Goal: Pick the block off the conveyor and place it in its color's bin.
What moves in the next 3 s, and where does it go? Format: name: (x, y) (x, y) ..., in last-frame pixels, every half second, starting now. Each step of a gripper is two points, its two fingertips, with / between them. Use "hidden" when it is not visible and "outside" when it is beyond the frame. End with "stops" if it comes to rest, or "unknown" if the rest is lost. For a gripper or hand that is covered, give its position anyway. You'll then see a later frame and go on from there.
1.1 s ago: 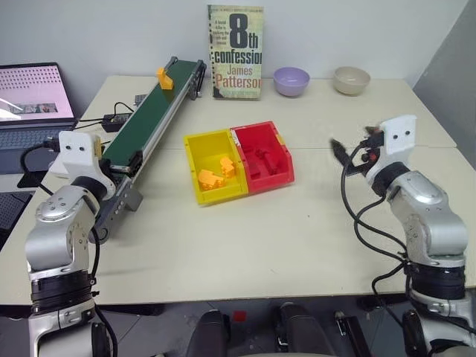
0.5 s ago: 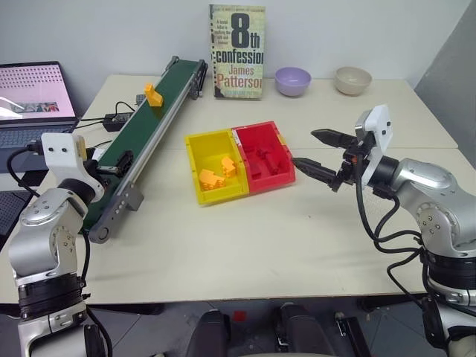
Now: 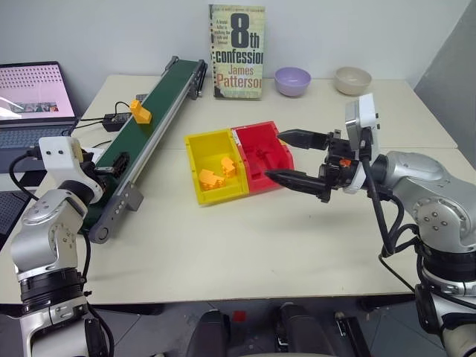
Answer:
orange toy block: (140, 112) (125, 132) (107, 154) (89, 178) (149, 148) (198, 130) (208, 156)
left gripper: (89, 152)/(126, 153) (89, 151)/(127, 152) (88, 154)/(122, 154) (87, 164)/(104, 161) (154, 133)/(166, 134) (207, 109)/(217, 114) (207, 114)/(225, 124)
right gripper: (277, 135)/(264, 173) (266, 139)/(257, 180) (267, 138)/(257, 178) (268, 139)/(258, 178) (278, 143)/(263, 180) (287, 148)/(268, 183) (290, 154)/(268, 188)

